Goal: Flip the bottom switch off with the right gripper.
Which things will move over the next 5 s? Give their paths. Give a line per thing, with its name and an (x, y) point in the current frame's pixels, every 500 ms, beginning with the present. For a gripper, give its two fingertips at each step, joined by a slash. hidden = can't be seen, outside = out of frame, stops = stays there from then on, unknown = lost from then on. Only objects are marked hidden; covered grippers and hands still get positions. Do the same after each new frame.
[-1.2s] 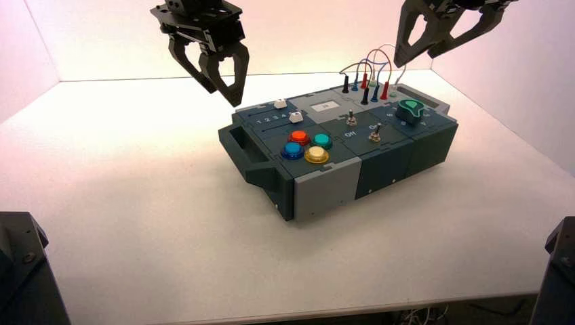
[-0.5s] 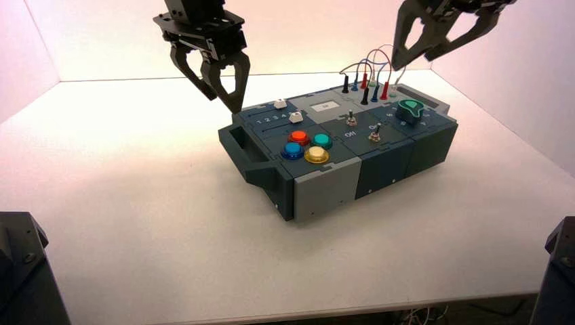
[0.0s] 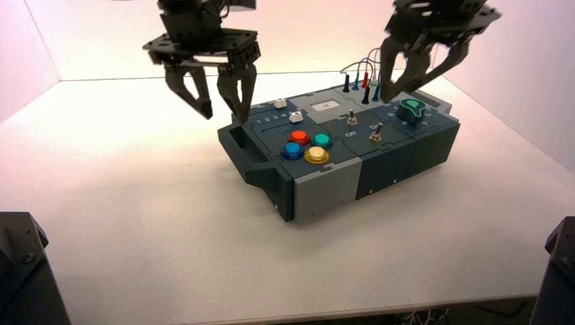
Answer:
robot's left gripper: (198, 109)/(254, 122) (190, 120)/(252, 127) (182, 146)/(245, 152) (197, 149)/(258, 155) stops
robot's right gripper: (373, 97)/(420, 83) (363, 120)/(407, 103) (357, 129)/(399, 112) (354, 130)/(395, 113) (357, 125)/(394, 111) (372, 130)/(387, 124) (373, 132)/(386, 127) (374, 126)/(379, 124) (372, 127)/(373, 126) (365, 129)/(367, 128) (357, 119)/(392, 97)

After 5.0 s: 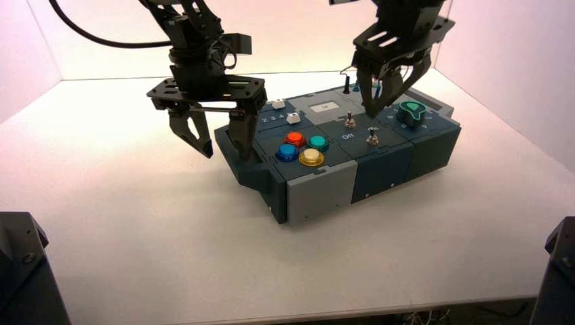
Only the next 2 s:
robot's left gripper: (198, 150)/(259, 159) (196, 144)/(258, 152) (192, 112)/(257, 118) (176, 36)/(245, 35) (158, 47)/(223, 49)
robot's right gripper: (357, 119)/(392, 97) (359, 116)/(394, 93) (363, 99)/(401, 79) (395, 53)/(440, 38) (411, 49)/(459, 34)

